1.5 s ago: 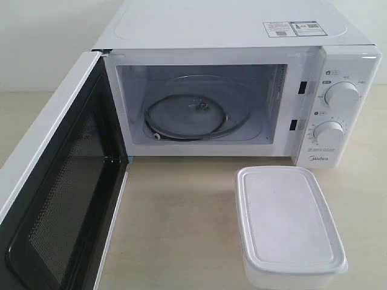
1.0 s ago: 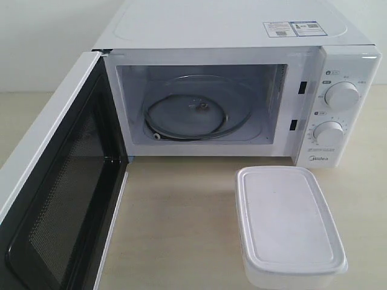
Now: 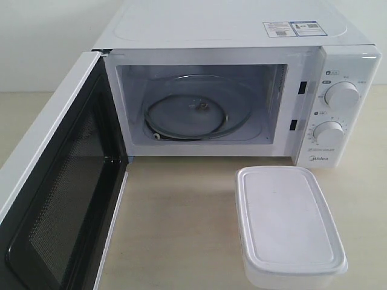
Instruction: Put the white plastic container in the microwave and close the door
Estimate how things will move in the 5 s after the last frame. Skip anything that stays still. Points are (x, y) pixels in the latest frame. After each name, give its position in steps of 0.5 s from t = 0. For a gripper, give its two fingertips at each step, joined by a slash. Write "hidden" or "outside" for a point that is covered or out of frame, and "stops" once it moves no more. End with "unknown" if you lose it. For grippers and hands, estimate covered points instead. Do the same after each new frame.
white plastic container: (289, 226) (289, 226) (289, 226) (289, 226) (289, 226) (289, 226) (289, 226) (287, 227) (273, 225) (259, 216) (195, 192)
robot's right gripper: outside outside outside (353, 155)/(353, 155) (327, 187)/(340, 195) (313, 189)/(337, 205) (310, 193)/(335, 207) (300, 205)/(323, 220) (302, 210)/(310, 217) (292, 203)/(296, 207) (238, 174)/(242, 176)

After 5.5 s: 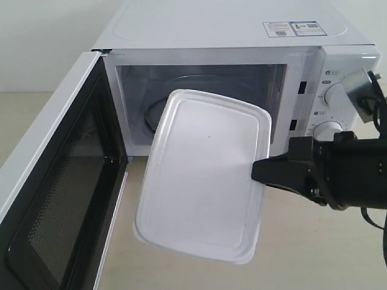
white plastic container: (204, 177) (184, 228) (203, 225) (184, 193) (182, 173) (214, 149) (210, 129) (201, 124) (202, 108) (192, 101) (195, 100)
robot's right gripper: (253, 169)/(259, 172) (231, 218)/(238, 218) (244, 217)/(252, 218) (231, 183)/(238, 188) (216, 179)/(220, 184) (243, 166)/(246, 171) (239, 146)/(241, 151) (217, 144)/(219, 149) (217, 120)/(219, 125) (204, 112)/(205, 117) (207, 103)/(210, 115)

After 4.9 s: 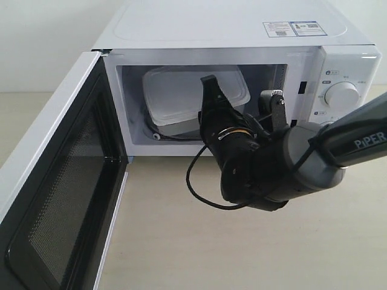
white plastic container: (195, 98) (197, 106) (197, 106) (197, 106) (193, 103) (192, 99) stops
robot's right gripper: (207, 107)/(208, 113) (204, 101)/(211, 122) (195, 129)/(211, 140) (188, 126)/(188, 126) (185, 116)/(185, 116) (186, 109)/(186, 109) (193, 110)/(193, 110) (228, 148)/(229, 148) (217, 158)/(217, 158) (217, 156)/(217, 156) (230, 126)/(231, 125)

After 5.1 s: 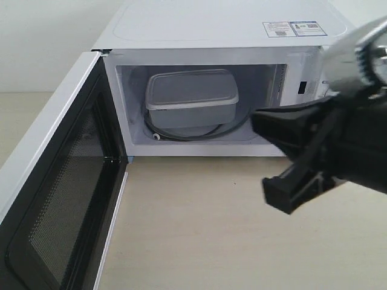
robot's right gripper: (253, 118)/(254, 118) outside outside outside outside outside stops

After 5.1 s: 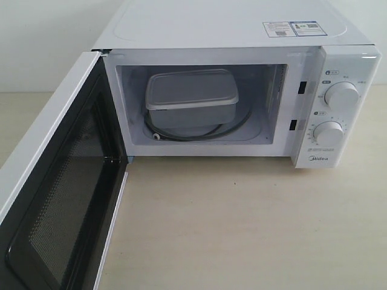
microwave door: (64, 184) (64, 184) (83, 185) (143, 180) (196, 161) (211, 135) (214, 121) (210, 116) stops
robot's left gripper: outside outside (12, 151)/(12, 154) (113, 136)/(114, 139) (171, 128)/(172, 130) (196, 98)/(197, 99) (203, 98)/(204, 100) (164, 99)/(165, 102) (106, 120)/(106, 123) (80, 106)/(81, 109) (80, 102)/(81, 105)

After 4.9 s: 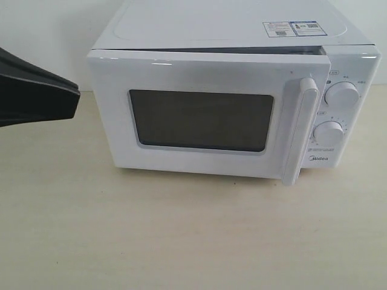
microwave door: (209, 115) (209, 115) (209, 115) (209, 115) (209, 115) (208, 115) (207, 113) (205, 111) stops
robot's left gripper: (80, 102)/(81, 105) (80, 102)/(81, 105) (80, 97)/(81, 100) (87, 111)/(88, 113) stops
robot's right gripper: outside (355, 71)/(356, 71) (304, 83)/(305, 83) (263, 91)/(264, 91) (277, 82)/(277, 82) (282, 67)/(282, 67) (282, 68)/(282, 68) (282, 77)/(283, 77) (286, 74)/(286, 75) (282, 77)/(282, 77) (263, 90)/(263, 90)

